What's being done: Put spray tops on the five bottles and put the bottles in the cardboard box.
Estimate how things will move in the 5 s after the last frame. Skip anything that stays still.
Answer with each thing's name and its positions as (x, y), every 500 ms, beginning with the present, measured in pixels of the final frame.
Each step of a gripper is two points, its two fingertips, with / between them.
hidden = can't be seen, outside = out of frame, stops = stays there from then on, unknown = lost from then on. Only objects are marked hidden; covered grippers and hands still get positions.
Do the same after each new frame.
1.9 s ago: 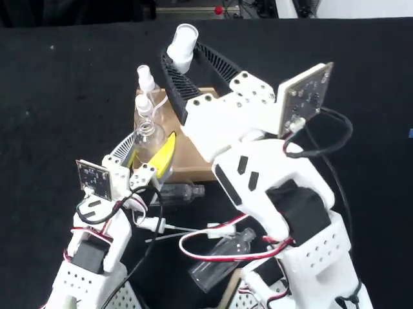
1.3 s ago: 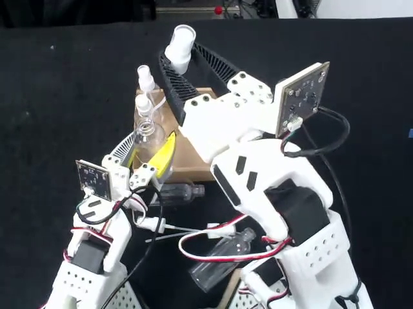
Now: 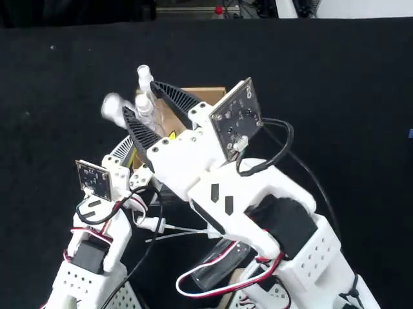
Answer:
white spray top with tube: (120, 114) (146, 122) (145, 121) (139, 119) (140, 113) (143, 116) (146, 115) (148, 114) (148, 114) (141, 113) (145, 116)
clear plastic bottle: (150, 145) (150, 145) (149, 145) (145, 141) (146, 136) (146, 136) (150, 137) (151, 137) (152, 137) (146, 134) (148, 139)
left gripper: (138, 130)/(174, 132) (138, 130)/(174, 132) (137, 129)/(173, 131) (131, 123)/(168, 124) (133, 119)/(167, 119) (136, 122)/(168, 122) (140, 122)/(170, 123) (141, 122)/(170, 124) (141, 122)/(170, 124) (134, 116)/(168, 116) (136, 124)/(168, 125)
right gripper: (125, 108)/(152, 82) (167, 91)/(193, 70) (262, 101)/(270, 97) (265, 122)/(272, 120) stops

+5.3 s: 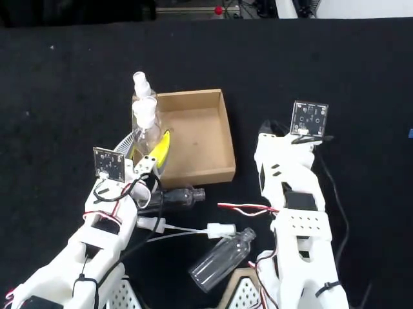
white spray top with tube: (146, 118) (143, 119) (139, 120) (137, 121) (138, 121) (139, 122) (139, 122) (138, 120) stops
clear plastic bottle: (149, 142) (146, 143) (142, 145) (141, 146) (142, 147) (143, 147) (143, 147) (142, 146) stops
clear bottle with spray top: (146, 129) (149, 126) (151, 124) (154, 123) stops
left gripper: (137, 129)/(168, 131) (135, 131)/(165, 132) (132, 132)/(161, 133) (131, 133)/(160, 134) (132, 134)/(164, 135) (132, 134)/(165, 135) (132, 134)/(165, 135) (131, 132)/(164, 132) stops
right gripper: (265, 122)/(272, 120) (261, 123)/(268, 120) (257, 123)/(263, 120) (254, 123)/(261, 120) (254, 123)/(261, 120) (254, 123)/(261, 120) (221, 131)/(228, 129) (183, 143)/(189, 140) (169, 139)/(175, 136) (166, 140)/(173, 137) (165, 136)/(171, 133)

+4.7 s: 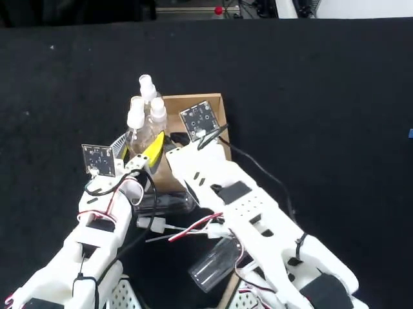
white spray top with tube: (136, 119) (135, 119) (135, 118) (135, 118) (136, 130) (140, 141) (142, 141) (138, 140) (124, 141) (115, 149) (113, 154)
clear plastic bottle: (141, 145) (140, 144) (140, 144) (140, 144) (143, 153) (148, 162) (148, 162) (148, 161) (150, 162) (157, 162) (160, 162)
clear bottle with spray top: (156, 125) (156, 125) (155, 126) (155, 126) (149, 128) (145, 130) stops
left gripper: (129, 131)/(163, 131) (128, 131)/(162, 131) (128, 131)/(162, 130) (128, 131)/(162, 130) (126, 130)/(165, 131) (123, 128)/(168, 131) (122, 122)/(168, 126) (107, 132)/(154, 132) (91, 142)/(139, 137) (85, 140)/(133, 134) (45, 150)/(93, 132)
right gripper: (165, 136)/(171, 133) (165, 136)/(170, 133) (165, 136)/(170, 133) (165, 136)/(170, 133) (165, 136)/(171, 133) (166, 136)/(172, 133) (168, 131)/(174, 128) (178, 132)/(184, 128) (186, 138)/(192, 135) (188, 144)/(194, 140) (183, 150)/(194, 142)

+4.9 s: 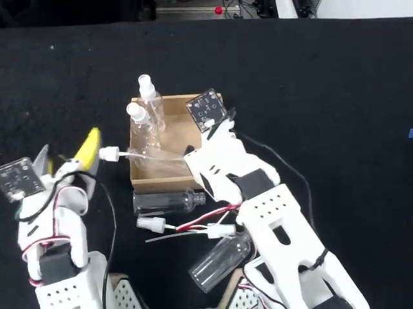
white spray top with tube: (113, 154) (113, 154) (113, 154) (111, 154) (111, 154) (110, 152) (106, 152) (102, 151) (99, 150) stops
left gripper: (47, 145)/(96, 128) (37, 172)/(81, 147) (37, 179)/(79, 153) stops
right gripper: (188, 146)/(198, 141) (160, 164)/(178, 147) (150, 168)/(170, 146) (149, 169)/(167, 143) stops

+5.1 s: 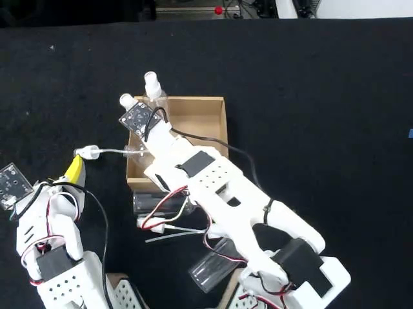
white spray top with tube: (97, 152) (96, 151) (96, 151) (95, 149) (94, 146) (94, 145) (94, 145) (94, 143) (93, 142) (98, 137) (102, 132)
clear plastic bottle: (156, 160) (156, 160) (156, 160) (153, 158) (151, 156) stops
clear bottle with spray top: (156, 104) (159, 104) (160, 106) (161, 105) (162, 106) (162, 106) (163, 106) (164, 107) (165, 109) stops

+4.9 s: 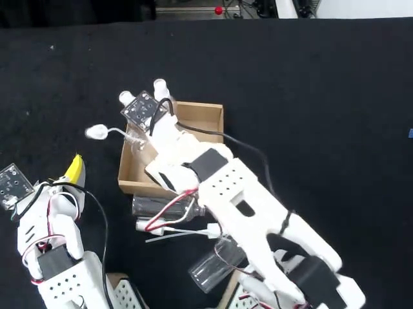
white spray top with tube: (104, 132) (94, 135) (68, 154) (60, 168) (92, 133) (123, 92) (139, 72) (140, 73) (137, 74) (133, 74) (130, 66)
clear plastic bottle: (150, 154) (148, 165) (171, 173) (183, 181) (206, 162) (227, 140) (234, 132) (227, 132) (223, 134) (224, 133) (215, 139)
left gripper: (37, 180)/(79, 154) (37, 180)/(79, 154) (40, 175)/(83, 153) (35, 145)/(81, 134) (45, 120)/(92, 123) (69, 108)/(116, 114) (89, 94)/(131, 98) (92, 80)/(110, 79) (95, 79)/(112, 79) (98, 78)/(116, 79) (98, 52)/(123, 57)
right gripper: (146, 167)/(166, 145) (143, 182)/(162, 149) (153, 189)/(179, 152) (160, 197)/(187, 157) (183, 172)/(214, 141) (203, 146)/(238, 123) (209, 135)/(246, 116) (205, 135)/(239, 118) (200, 138)/(235, 119) (201, 137)/(237, 118) (193, 144)/(227, 123)

